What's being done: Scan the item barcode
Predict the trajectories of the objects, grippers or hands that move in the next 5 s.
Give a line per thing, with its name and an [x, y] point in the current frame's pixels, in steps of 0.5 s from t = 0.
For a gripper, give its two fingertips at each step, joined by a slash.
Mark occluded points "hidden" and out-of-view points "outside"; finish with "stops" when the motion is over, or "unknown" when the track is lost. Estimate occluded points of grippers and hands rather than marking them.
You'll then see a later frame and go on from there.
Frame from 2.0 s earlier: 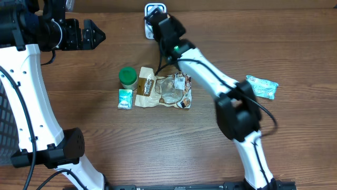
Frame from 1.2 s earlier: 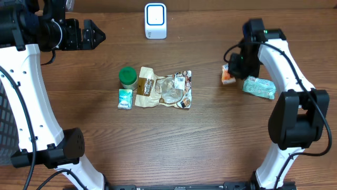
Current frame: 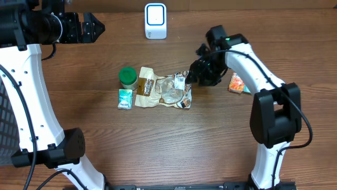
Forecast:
beige and brown snack pouch: [163, 89] [163, 89] [185, 93] [200, 90] [202, 88] [201, 89] [189, 91] [182, 92] [182, 92] [182, 92] [180, 91]
robot's left gripper: [67, 30]/[97, 28] [72, 32]/[101, 29] [103, 30]/[130, 38] [148, 45]/[148, 45] [189, 62]/[190, 62] [198, 80]/[198, 80] [174, 87]/[174, 87] [160, 81]/[160, 81] [158, 65]/[162, 65] [157, 70]/[165, 70] [164, 70]/[169, 70]
robot's right gripper: [186, 83]/[197, 85] [145, 90]/[154, 91] [164, 107]/[174, 108] [211, 66]/[217, 69] [241, 65]/[249, 69] [243, 66]/[254, 72] [243, 66]/[254, 73] [233, 67]/[245, 73] [195, 99]/[206, 104] [185, 90]/[197, 92] [188, 72]/[197, 75]

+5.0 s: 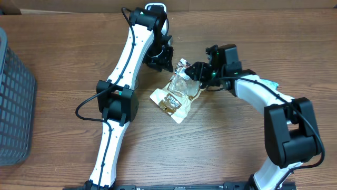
beige and brown snack pouch: [180, 91] [181, 92] [172, 97] [169, 98] [170, 98] [169, 105] [166, 107] [170, 107] [175, 106] [173, 106] [171, 99]
robot's left gripper: [164, 70]/[169, 70] [186, 69]/[186, 69] [182, 77]/[182, 77] [159, 71]/[159, 71] [149, 73]/[149, 73] [156, 85]/[156, 85] [160, 88]/[160, 88] stops
robot's right gripper: [188, 72]/[197, 75] [232, 71]/[242, 79] [234, 75]/[246, 82] [224, 77]/[238, 83] [203, 80]/[218, 84] [191, 89]/[204, 93] [175, 100]/[185, 102] [174, 79]/[181, 81] [197, 88]/[208, 96] [179, 103]/[189, 109] [179, 108]/[179, 108]

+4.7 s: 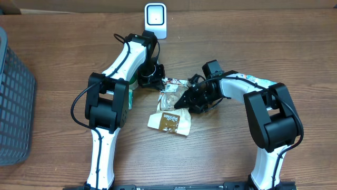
beige and brown snack pouch: [172, 107] [171, 94] [171, 81] [172, 71] [177, 70] hidden [176, 10] [167, 12] [168, 13] [168, 14] [167, 21]
robot's left gripper: [161, 89]/[161, 89] [158, 84]/[158, 84] [120, 29]/[134, 27] [61, 37]/[89, 26] stops
robot's right gripper: [177, 108]/[182, 111] [181, 107]/[181, 107] [183, 87]/[183, 87] [175, 81]/[175, 81] [182, 61]/[182, 61] [179, 1]/outside outside [157, 3]/[157, 3] [163, 7]/[163, 7] [163, 4]/[163, 3] [162, 12]/[162, 12]

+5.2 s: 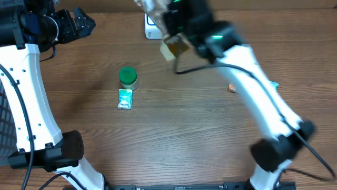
beige and brown snack pouch: [166, 25] [246, 69] [247, 89] [247, 101] stops
small teal tissue pack: [125, 99] [125, 99] [125, 99] [125, 99] [125, 99] [126, 100] [132, 101] [157, 102] [167, 97] hidden hidden
robot's right gripper: [174, 9]/[174, 9] [255, 57]/[255, 57] [260, 77]/[276, 86] [184, 62]/[201, 65] [133, 90]/[145, 91] [128, 100]/[136, 100] [136, 103]/[136, 103] [164, 99]/[164, 98] [155, 95]/[156, 95] [164, 106]/[164, 106] [191, 79]/[191, 79]

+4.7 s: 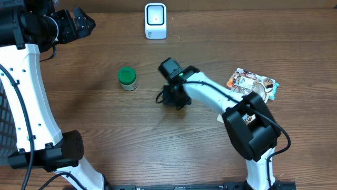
small teal tissue pack: hidden hidden [174, 86] [171, 84] [169, 83] [171, 68] [172, 53] [172, 45] [169, 45] [185, 38] hidden
robot's right gripper: [174, 102]/[174, 102] [181, 72]/[181, 72] [196, 81]/[196, 81] [177, 76]/[177, 76] [172, 83]/[179, 83] [171, 88]/[171, 88] [167, 77]/[167, 77] [183, 48]/[183, 48] [173, 55]/[173, 55] [191, 42]/[191, 42] outside

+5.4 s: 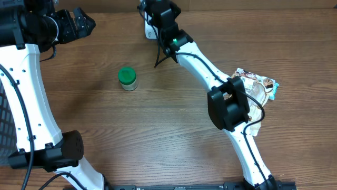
small teal tissue pack: hidden [156, 6] [166, 6] hidden [178, 31] [223, 72] [220, 86] stops
jar with green lid: [127, 79] [127, 79] [127, 79] [127, 79] [127, 79] [127, 79] [127, 79] [127, 79] [127, 79] hidden [137, 85]
robot's right gripper: [164, 4]/[164, 4] [163, 11]/[163, 11] [172, 12]/[172, 12] [163, 20]/[163, 20] [195, 32]/[195, 32] [229, 85]/[230, 85] [222, 84]/[238, 86] [144, 59]/[167, 53] [119, 78]/[141, 69] [122, 81]/[136, 72] [136, 92]/[143, 81]

